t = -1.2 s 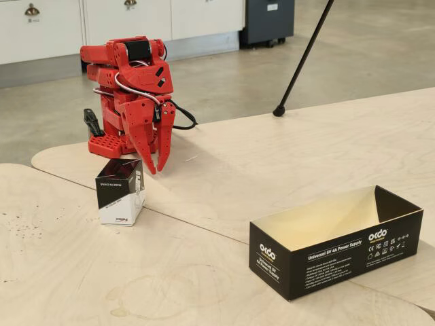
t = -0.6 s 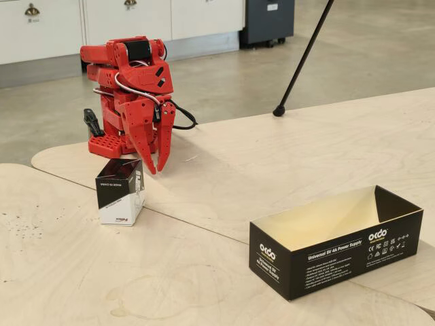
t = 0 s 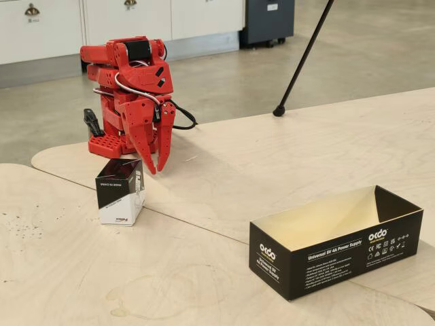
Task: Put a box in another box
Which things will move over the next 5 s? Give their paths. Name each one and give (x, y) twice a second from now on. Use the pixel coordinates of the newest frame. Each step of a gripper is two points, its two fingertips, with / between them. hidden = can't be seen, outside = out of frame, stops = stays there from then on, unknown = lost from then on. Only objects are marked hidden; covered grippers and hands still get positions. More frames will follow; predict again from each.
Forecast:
red gripper: (154, 173)/(160, 170) (154, 173)/(160, 170) (154, 173)/(160, 170) (154, 173)/(160, 170) (155, 173)/(162, 170) (181, 143)/(203, 133) (172, 118)/(216, 104) (115, 131)/(179, 120) (87, 166)/(155, 155) (79, 187)/(142, 179) (88, 188)/(136, 186)

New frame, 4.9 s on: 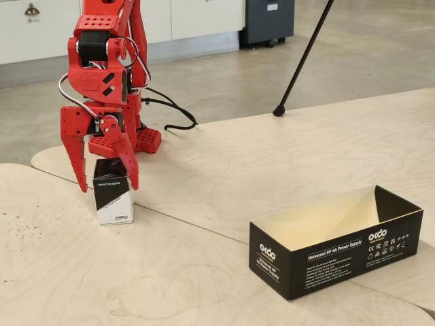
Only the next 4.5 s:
small black and white box: (113, 191) (120, 175) (220, 107) (292, 105) (331, 136) (328, 170) (329, 186) (341, 216) stops
red gripper: (85, 192)/(135, 189) (100, 174)/(137, 175) (201, 107)/(236, 98) (268, 111)/(299, 96) (306, 143)/(339, 128) (303, 174)/(338, 160) (300, 176)/(340, 152) (279, 148)/(325, 114) (210, 136)/(240, 121) (163, 155)/(170, 151)

